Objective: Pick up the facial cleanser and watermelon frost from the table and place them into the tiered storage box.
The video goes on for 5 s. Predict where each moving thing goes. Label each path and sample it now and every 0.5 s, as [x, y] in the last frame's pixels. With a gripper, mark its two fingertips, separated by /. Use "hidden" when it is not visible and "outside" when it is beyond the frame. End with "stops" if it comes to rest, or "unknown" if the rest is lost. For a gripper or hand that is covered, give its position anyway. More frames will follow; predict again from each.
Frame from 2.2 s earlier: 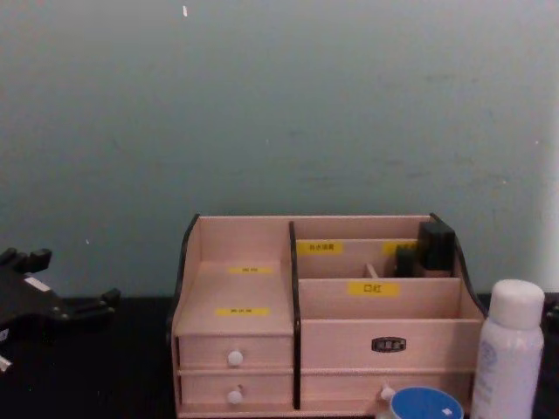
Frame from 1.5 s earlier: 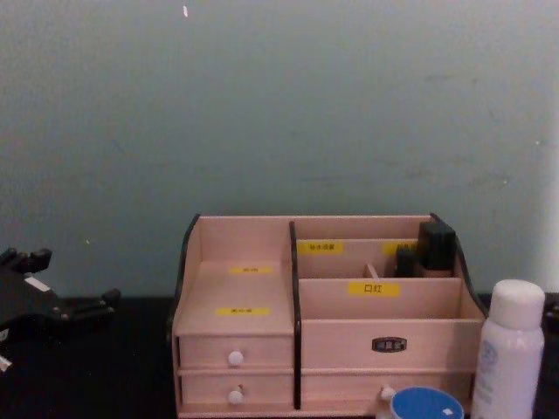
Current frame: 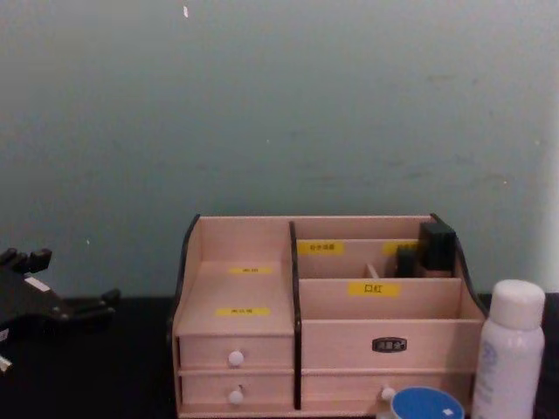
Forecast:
white spray bottle: [508, 361] [508, 361] [508, 361] [508, 361] [508, 361] [508, 361] [507, 362] [508, 355] [501, 317] [463, 262] [413, 220]
robot's right gripper: outside outside [533, 380]/outside [502, 372]/outside [475, 365]/[532, 335] [473, 365]/[530, 335] [482, 358]/[519, 339] [484, 355]/[518, 337] [492, 305]/[525, 292] [441, 231]/[472, 219] [388, 182]/[419, 175]

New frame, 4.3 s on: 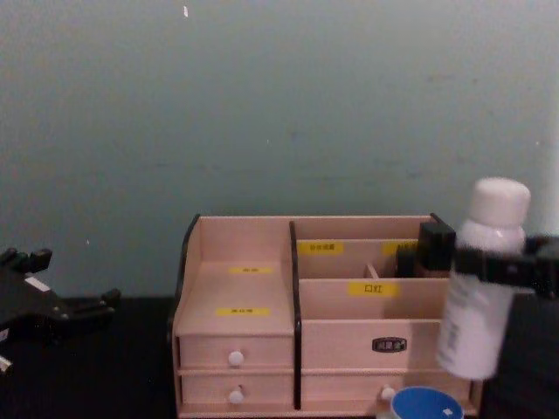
white spray bottle: [483, 278] [433, 237] [383, 195] [363, 188] [356, 196] [355, 212] [353, 228] [351, 244] [348, 253] stops
robot's right gripper: [463, 258]/[495, 245] [406, 199]/[438, 190] [362, 169]/[393, 163] [341, 169]/[372, 162] [337, 178]/[368, 172] [337, 183]/[368, 177] [335, 212]/[365, 205] [332, 233]/[363, 225] [331, 244]/[361, 235] [331, 247]/[363, 238] [322, 249]/[374, 235]

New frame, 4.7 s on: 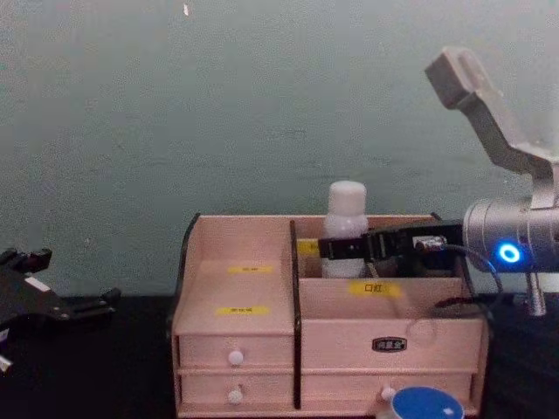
robot's right gripper: [326, 249]/[369, 237] [322, 249]/[374, 234] [334, 228]/[386, 214] [380, 284]/[431, 262] [413, 358]/[459, 322] [421, 406]/[462, 361] outside/[459, 374] outside/[452, 383] outside/[446, 389] outside/[446, 389] outside/[439, 395]

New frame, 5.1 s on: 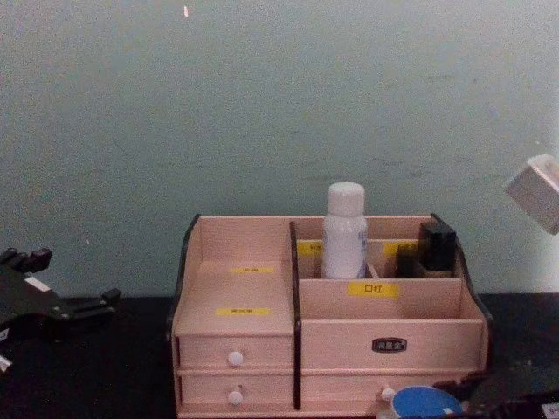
clear jar with blue lid: [424, 417] [423, 416] [411, 391] [377, 323] [345, 295] [312, 267] [280, 250] [260, 256] [260, 269] [258, 272] [257, 274]
robot's right gripper: outside/[439, 395] outside/[439, 394] [395, 380]/[426, 352] [363, 307]/[395, 284] [326, 271]/[360, 252] [296, 241]/[331, 225] [253, 226]/[289, 211] [242, 243]/[278, 229] [241, 253]/[277, 240] [241, 256]/[277, 242] [235, 258]/[285, 239]

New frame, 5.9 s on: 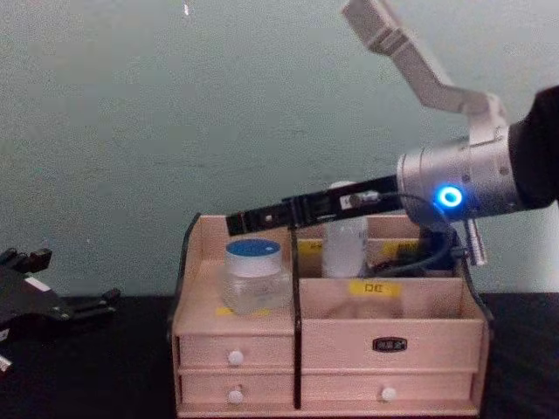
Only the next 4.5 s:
robot's right gripper: [233, 226]/[285, 213] [262, 153]/[313, 148] [347, 145]/[403, 140] [441, 165]/[504, 158] [482, 209]/[549, 204] [478, 262]/[544, 255] stops

